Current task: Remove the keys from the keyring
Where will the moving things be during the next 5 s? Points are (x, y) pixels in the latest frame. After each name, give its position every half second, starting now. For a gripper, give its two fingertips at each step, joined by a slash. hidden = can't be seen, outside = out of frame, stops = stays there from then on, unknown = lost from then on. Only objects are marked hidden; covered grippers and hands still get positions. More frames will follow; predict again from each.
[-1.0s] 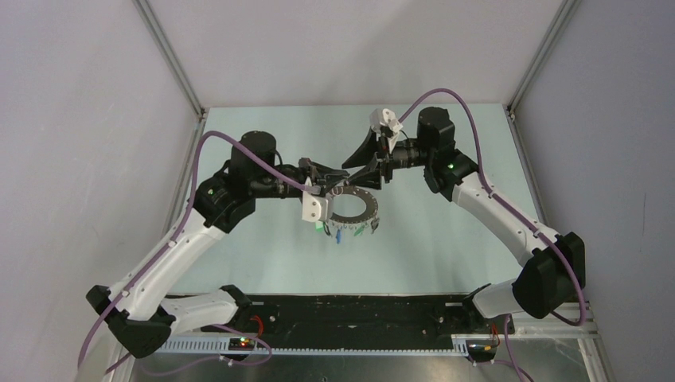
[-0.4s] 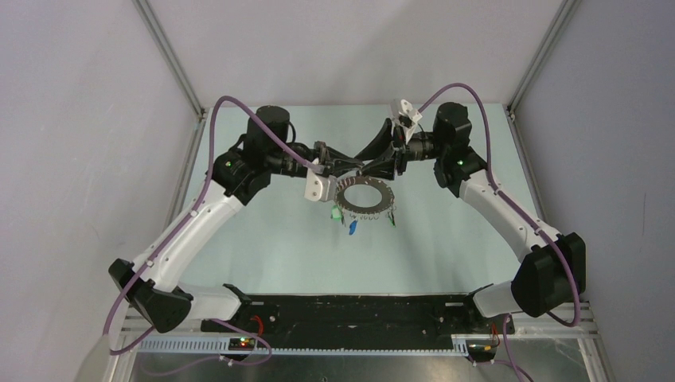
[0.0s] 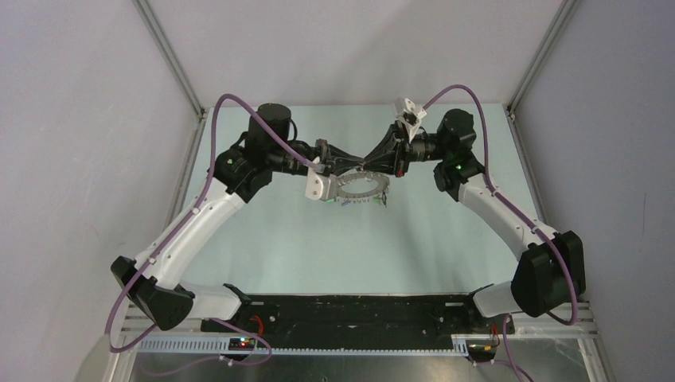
large metal keyring with tagged keys: (361, 186) (364, 189) (362, 193) (363, 200) (359, 210) (357, 215) (353, 216) (359, 212) (362, 216) (364, 217) (366, 212)
robot's left gripper: (363, 163)/(363, 163) (362, 160)/(362, 160) (358, 168)/(358, 168) (360, 187)/(360, 187) (360, 188)/(360, 188) (360, 186)/(360, 186) stops
robot's right gripper: (356, 167)/(356, 167) (359, 166)/(359, 166) (360, 168)/(360, 168) (369, 176)/(369, 176) (368, 176)/(375, 171) (363, 184)/(367, 174) (366, 197)/(369, 185) (356, 196)/(356, 180) (357, 199)/(356, 181) (362, 196)/(359, 178) (360, 191)/(360, 190)

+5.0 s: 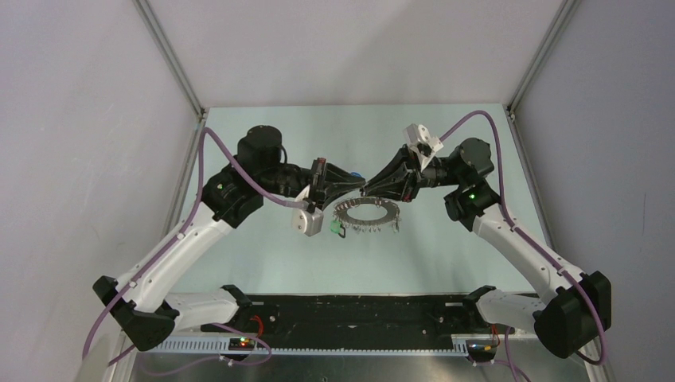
large metal keyring with tagged keys: (366, 212) (361, 211) (361, 207) (363, 200) (378, 188) (411, 170) (452, 164) (465, 164) (413, 173) (328, 181) (274, 171)
key with blue tag: (356, 176) (350, 171) (347, 172) (350, 176) hidden hidden (410, 144) (409, 148) hidden hidden hidden
robot's left gripper: (364, 183)/(364, 183) (359, 178)/(359, 178) (353, 180)/(353, 180) (357, 183)/(357, 183) (356, 192)/(356, 192) (377, 176)/(377, 176) (412, 131)/(412, 131) (400, 141)/(420, 135) (307, 111)/(338, 106) (229, 173)/(264, 170) (213, 184)/(248, 175)
robot's right gripper: (360, 191)/(360, 190) (360, 184)/(360, 184) (363, 173)/(363, 173) (362, 168)/(362, 168) (378, 155)/(378, 155) (436, 150)/(436, 150) (475, 149)/(475, 149) (492, 146)/(492, 146) (439, 155)/(439, 155) (308, 136)/(312, 135) (344, 132)/(366, 129)

